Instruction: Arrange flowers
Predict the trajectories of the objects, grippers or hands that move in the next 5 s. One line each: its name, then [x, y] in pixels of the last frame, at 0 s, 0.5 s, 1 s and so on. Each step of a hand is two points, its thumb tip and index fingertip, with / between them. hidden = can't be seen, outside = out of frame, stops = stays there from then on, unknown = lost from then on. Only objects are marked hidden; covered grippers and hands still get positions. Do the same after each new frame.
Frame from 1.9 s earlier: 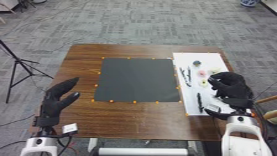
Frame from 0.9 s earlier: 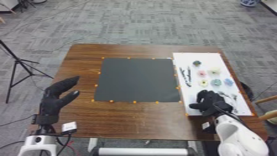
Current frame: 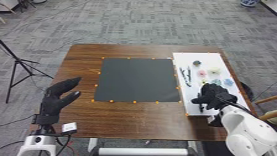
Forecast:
straight green sprig: [200, 102] [198, 103] [196, 103] [191, 99] [166, 83] [128, 83] [119, 87] [113, 89] stops
left hand: [80, 93]/[81, 78] [80, 93]/[81, 79] [79, 94]/[80, 80] [75, 95]/[77, 82] [60, 97]/[61, 88] [47, 94]/[49, 89] [53, 91]/[54, 85] [56, 88]/[58, 82] [57, 89]/[58, 83] stops
right hand: [192, 101]/[201, 94] [193, 103]/[200, 97] [195, 106]/[199, 101] [192, 102]/[194, 98] [167, 87]/[169, 84] [129, 87]/[131, 84] [118, 89]/[119, 86] [112, 91]/[113, 87] [127, 90]/[129, 85] [162, 86]/[166, 82] [196, 83]/[203, 78]

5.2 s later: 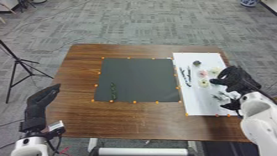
bushy branched green sprig: [226, 101] [226, 101] [226, 101] [226, 101] [214, 80] [172, 75] [151, 75] [143, 77] [137, 80] [133, 84] [132, 87]
left hand: [58, 91]/[60, 84] [61, 92]/[63, 86] [63, 94]/[65, 88] [63, 94]/[66, 88] [62, 93]/[65, 87] [62, 91]/[64, 85] [65, 90]/[67, 84] [67, 90]/[69, 85] [68, 90]/[71, 85] stops
right hand: [210, 81]/[218, 77] [217, 91]/[225, 87] [217, 102]/[226, 97] [218, 101]/[221, 97] [207, 76]/[210, 73] [165, 75]/[167, 72] [145, 76]/[146, 73] [137, 77]/[139, 75] [131, 79]/[133, 77] [128, 81]/[127, 76] [143, 72]/[143, 65]

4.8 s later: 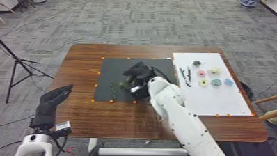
V-shaped dark green sprig: [186, 77] hidden [186, 77] [188, 76] [187, 76] [177, 72] [162, 72] [156, 81] [152, 87] [154, 87] [155, 88]
left hand: [70, 91]/[73, 85] [69, 92]/[72, 87] [70, 94]/[73, 88] [70, 95]/[74, 88] [71, 95]/[75, 89] [71, 95]/[74, 89] [71, 95]/[75, 89] [73, 95]/[76, 89] [74, 95]/[77, 89] stops
right hand: [129, 81]/[124, 74] [164, 58]/[171, 53] [173, 72]/[180, 65] [182, 79]/[186, 73] [186, 80]/[187, 75] [178, 76]/[179, 72] [165, 76]/[166, 72] [157, 85]/[158, 81] [152, 89]/[153, 85] [151, 86]/[155, 82] [165, 77]/[171, 71]

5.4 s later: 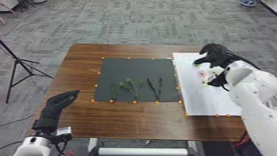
cream flower with dark centre: [203, 82] hidden [203, 82] [203, 82] [160, 70] [116, 58] [98, 80] [99, 88] [100, 89] [101, 91] [106, 74]
left hand: [76, 96]/[80, 91] [77, 96]/[81, 91] [79, 97]/[83, 91] [79, 97]/[82, 92] [69, 94]/[70, 88] [58, 91]/[57, 85] [54, 90]/[53, 83] [56, 90]/[54, 83] [58, 92]/[57, 86] [65, 92]/[64, 86] [66, 89]/[65, 83]
right hand: [194, 63]/[200, 53] [195, 85]/[201, 78] [196, 87]/[200, 80] [200, 86]/[201, 81] [158, 73]/[158, 68] [117, 59]/[114, 55] [100, 81]/[96, 77] [100, 90]/[96, 86] [102, 90]/[97, 87] [103, 92]/[99, 88] [109, 78]/[103, 71]

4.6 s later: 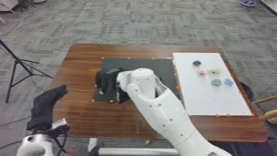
cream flower with dark centre: [102, 91] [107, 70] [107, 73] [106, 76] [106, 81] [105, 91] [104, 87] [102, 87] [102, 92] stops
left hand: [67, 91]/[66, 85] [65, 88]/[65, 82] [68, 90]/[68, 84] [70, 92]/[70, 86] [73, 92]/[73, 86] [75, 90]/[75, 83] [77, 89]/[77, 83] [77, 89]/[77, 83] [76, 89]/[76, 83] [73, 90]/[74, 84] [72, 92]/[72, 86]
right hand: [104, 92]/[99, 88] [110, 75]/[104, 67] [110, 78]/[104, 70] [109, 81]/[103, 73] [108, 86]/[103, 78] [108, 94]/[103, 87] [106, 91]/[101, 83] [103, 87]/[100, 78] [103, 82]/[101, 72] [120, 72]/[117, 60] [185, 65]/[187, 56]

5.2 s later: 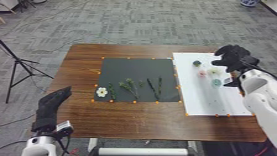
teal flower: [216, 82] [216, 82] [216, 84] [176, 75] [138, 66] [115, 67] [112, 79] [109, 80] stops
left hand: [71, 93]/[71, 87] [72, 94]/[71, 88] [73, 96]/[74, 90] [67, 92]/[67, 86] [64, 89]/[65, 83] [70, 87]/[70, 81] [75, 85]/[75, 79] [78, 84]/[79, 78] [79, 85]/[79, 80] [77, 88]/[77, 82] [76, 91]/[76, 85]
right hand: [212, 63]/[215, 54] [213, 79]/[214, 72] [213, 88]/[215, 81] [176, 77]/[175, 72] [139, 66]/[136, 62] [116, 68]/[113, 64] [113, 79]/[109, 76] [110, 80]/[106, 76] [121, 75]/[118, 69] [151, 62]/[150, 54] [181, 49]/[182, 39]

